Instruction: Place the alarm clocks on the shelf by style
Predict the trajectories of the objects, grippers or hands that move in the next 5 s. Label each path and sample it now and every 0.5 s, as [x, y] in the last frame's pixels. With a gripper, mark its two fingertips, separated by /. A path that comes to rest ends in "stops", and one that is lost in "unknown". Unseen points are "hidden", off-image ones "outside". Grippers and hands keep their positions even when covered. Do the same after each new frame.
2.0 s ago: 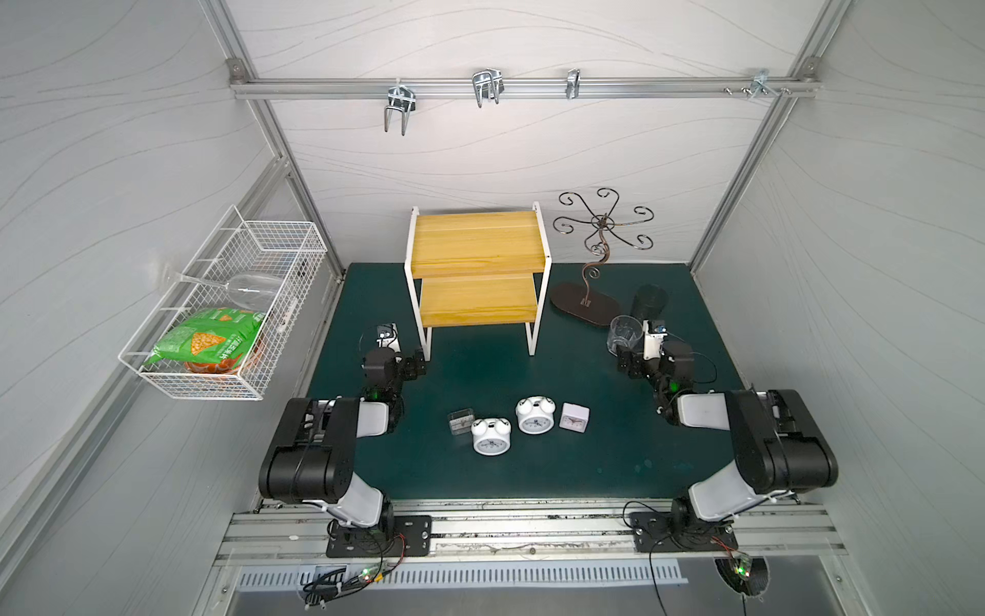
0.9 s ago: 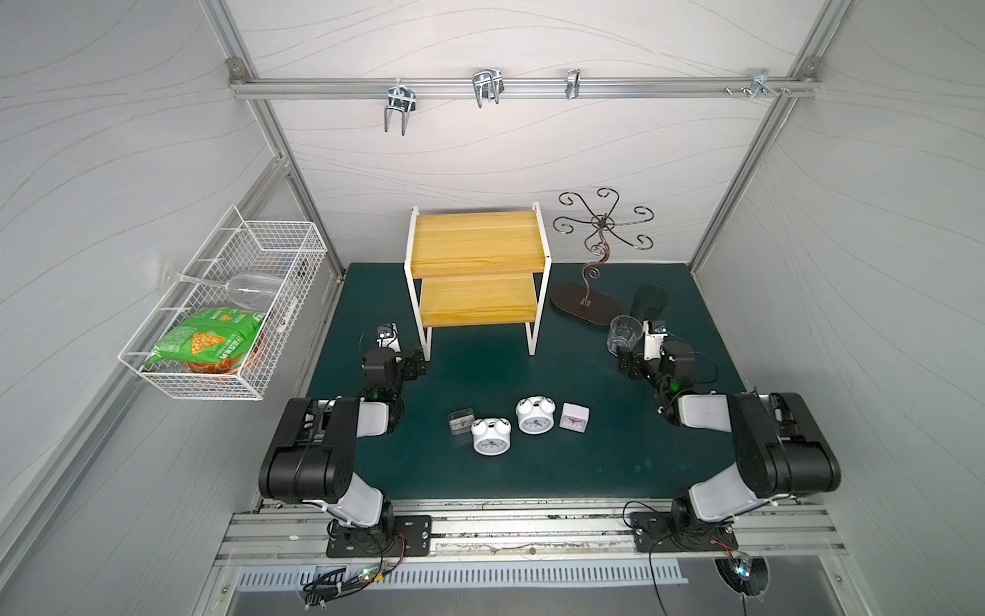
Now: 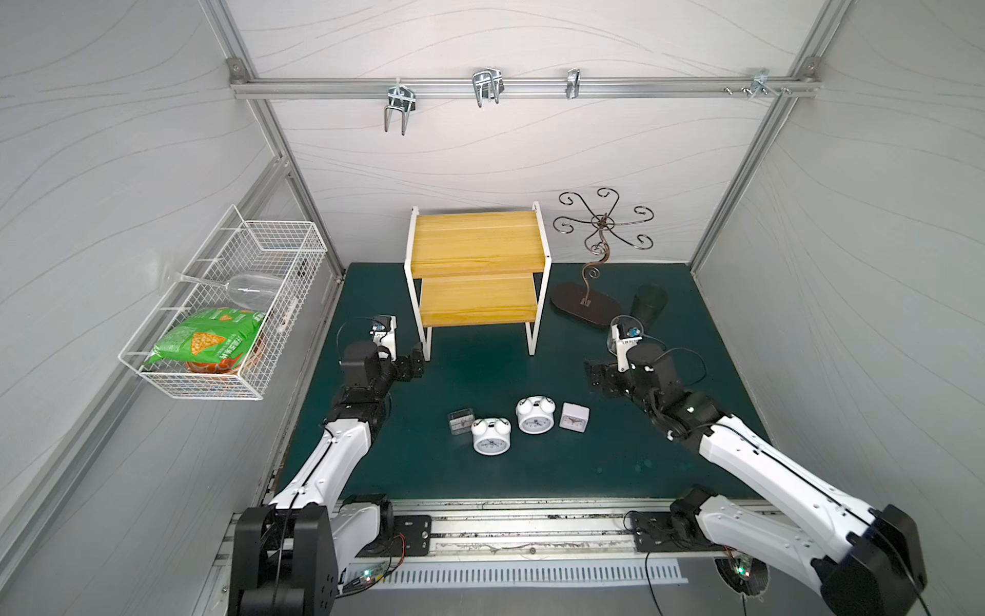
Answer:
white square alarm clock: [574, 417] [574, 417] [574, 417] [574, 417] [574, 417] [574, 417] [576, 416] [580, 409] [584, 403] [563, 384] [524, 360]
left gripper: [422, 370]/[422, 353] [422, 382]/[423, 363] [426, 393]/[431, 372] [429, 401]/[443, 379] [436, 433]/[454, 413] [453, 442]/[471, 419] [453, 442]/[471, 419] [453, 442]/[471, 419] [453, 442]/[471, 419] [443, 437]/[462, 413] [427, 428]/[447, 403]
right gripper: [588, 385]/[586, 365] [569, 427]/[574, 405] [561, 433]/[588, 417] [556, 435]/[593, 426] [554, 431]/[596, 428] [556, 427]/[596, 427] [562, 420]/[589, 423] [566, 414]/[593, 418] [571, 409]/[597, 412] [551, 391]/[577, 392] [511, 368]/[538, 365]

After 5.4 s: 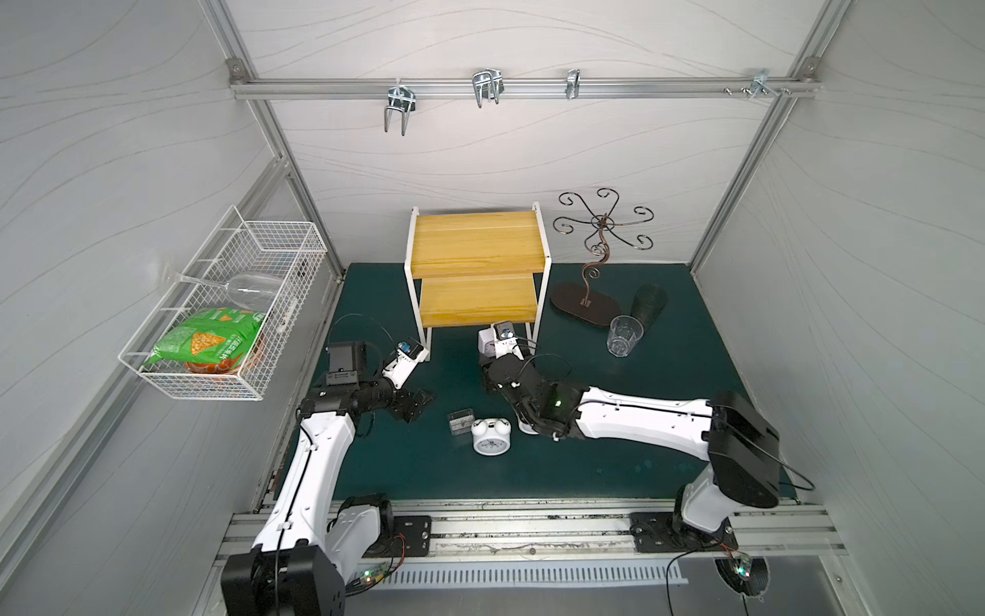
white square alarm clock: [493, 340] [455, 325] [445, 313] [446, 306] stops
left gripper: [414, 420]/[436, 396] [405, 418]/[427, 393] [401, 421]/[423, 395] [400, 422]/[423, 396] [400, 423]/[422, 397] [400, 424]/[422, 397] [400, 425]/[422, 397] [401, 426]/[423, 399] [403, 434]/[427, 408] [408, 451]/[431, 429] [417, 456]/[440, 439]
right gripper: [480, 350]/[506, 343] [443, 334]/[469, 327] [433, 320]/[459, 314] [434, 314]/[460, 308] [432, 311]/[458, 306] [432, 307]/[459, 302] [432, 305]/[463, 300] [428, 311]/[471, 304] [434, 328]/[482, 316] [457, 349]/[507, 328] [482, 369]/[527, 347]

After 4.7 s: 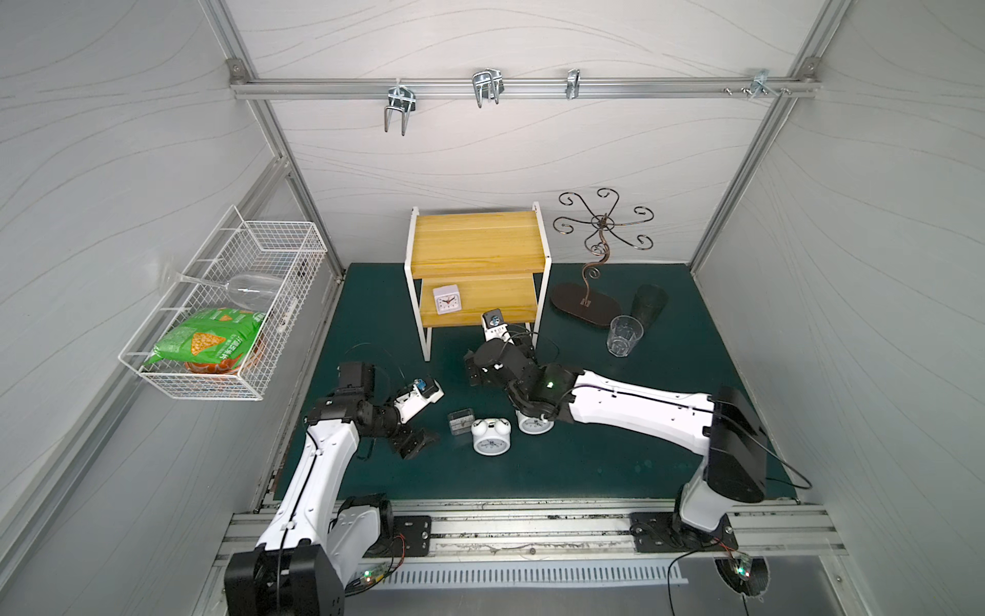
grey square alarm clock: [460, 420] [460, 420] [460, 420] [460, 419] [460, 417] [458, 406] [454, 382] stops
left gripper: [409, 457]/[433, 437] [422, 456]/[445, 440] [431, 448]/[454, 433] [440, 436]/[463, 421] [447, 429]/[466, 413] [445, 418]/[463, 399] [440, 396]/[460, 373] stops
right gripper: [466, 357]/[517, 333] [493, 377]/[534, 357] [496, 382]/[537, 363] [498, 382]/[539, 365] [499, 383]/[540, 367] [493, 399]/[532, 379] [479, 433]/[516, 405] [458, 430]/[498, 394] [445, 415]/[483, 384] [442, 407]/[474, 380] [444, 400]/[466, 380]

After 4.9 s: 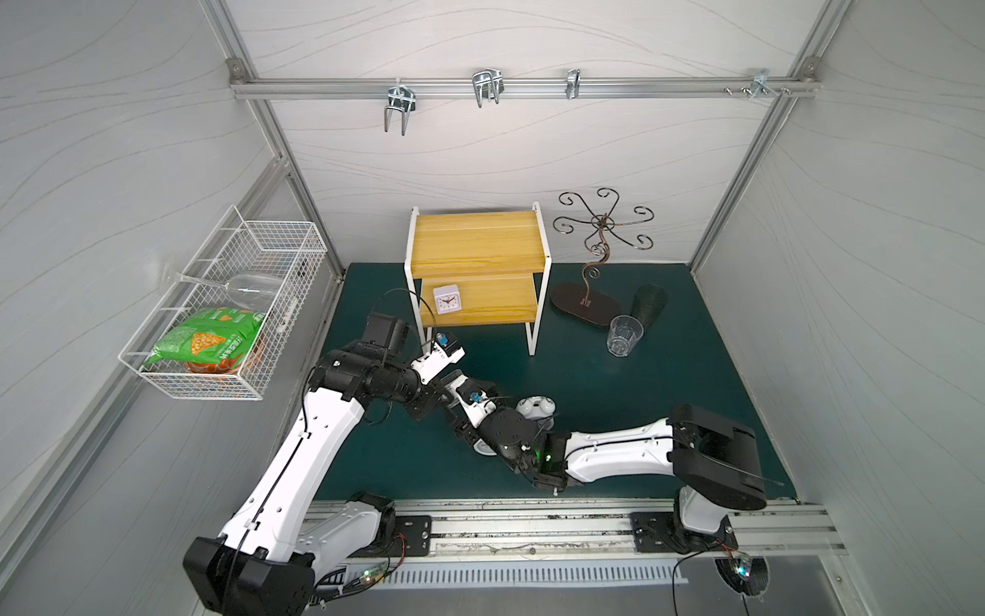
grey square alarm clock: [454, 385] [454, 386] [453, 389] [453, 395] [453, 399] [453, 399] [453, 399] [464, 378] [487, 346] [492, 321] [487, 309]
left gripper: [443, 396]/[460, 374] [441, 398]/[461, 374] [433, 407]/[461, 375] [429, 411]/[460, 376] stops
right gripper: [443, 400]/[466, 380] [445, 399]/[465, 380] [443, 401]/[465, 381] [443, 402]/[465, 384] [443, 405]/[465, 385] [443, 405]/[465, 385] [443, 405]/[465, 385] [455, 387]/[477, 368] [477, 354]/[501, 338] [482, 328]/[507, 314] [477, 317]/[502, 304]

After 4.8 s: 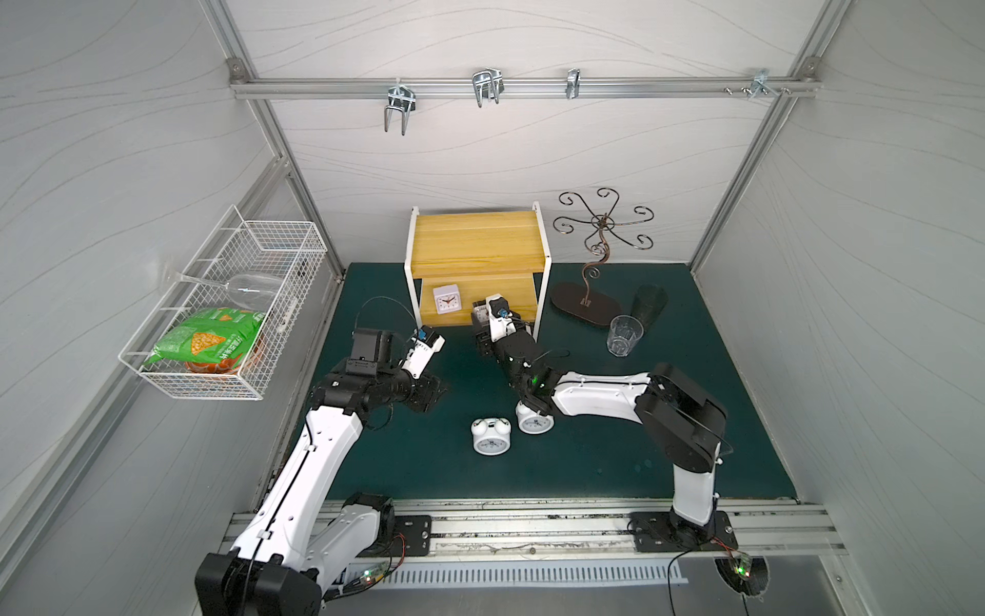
grey square alarm clock: [483, 313] [493, 303] [496, 297] stops
left gripper: [422, 411]/[446, 388] [422, 411]/[446, 388] [422, 411]/[446, 388] [422, 411]/[446, 388] [422, 411]/[446, 388] [422, 411]/[446, 388] [430, 422]/[455, 399] [439, 444]/[466, 424] stops
right gripper: [474, 320]/[499, 306] [482, 311]/[508, 300] [483, 305]/[510, 296] [482, 304]/[511, 296] [478, 307]/[518, 297] [480, 320]/[529, 307] [513, 351]/[554, 338] [535, 386]/[571, 376] [522, 443]/[558, 428] [490, 459]/[538, 448] [474, 454]/[525, 448]

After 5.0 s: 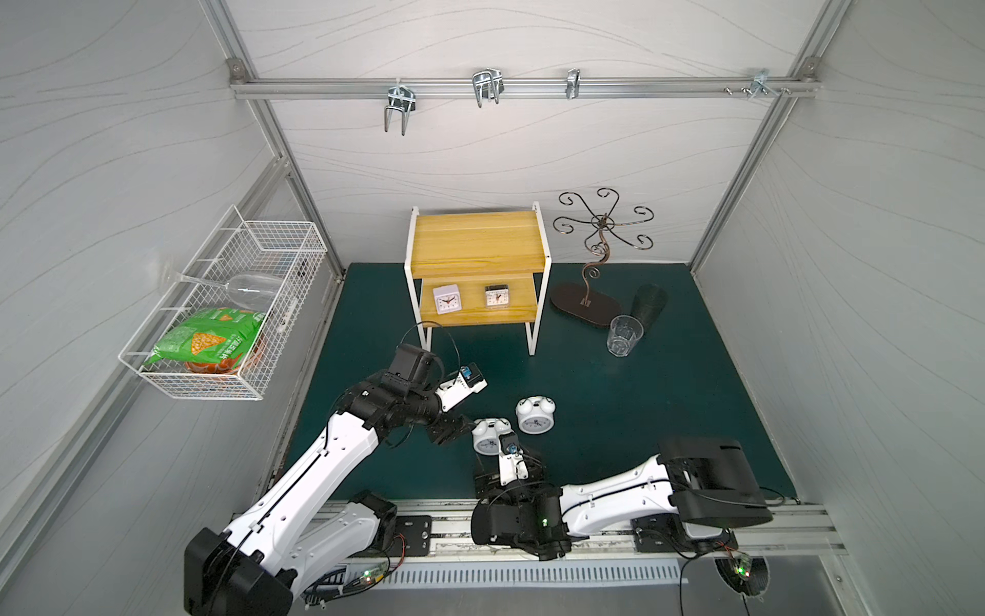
white twin-bell alarm clock: [491, 436] [489, 434] [487, 432] [486, 430] [485, 430] [485, 433] [492, 421] [492, 382] [486, 326] [468, 282] [449, 252]
left gripper: [443, 442]/[473, 423] [441, 444]/[470, 425] [440, 446]/[469, 425] [440, 447]/[469, 425] [440, 447]/[469, 425] [434, 440]/[465, 419] [429, 436]/[458, 411] stops
right gripper: [474, 454]/[525, 448] [468, 450]/[517, 445] [465, 444]/[511, 440] [466, 440]/[507, 437] [466, 439]/[505, 436] [466, 440]/[505, 437] [475, 431]/[511, 425] [475, 393]/[510, 386] [469, 341]/[504, 332] [450, 299]/[486, 288] [430, 270]/[467, 258]

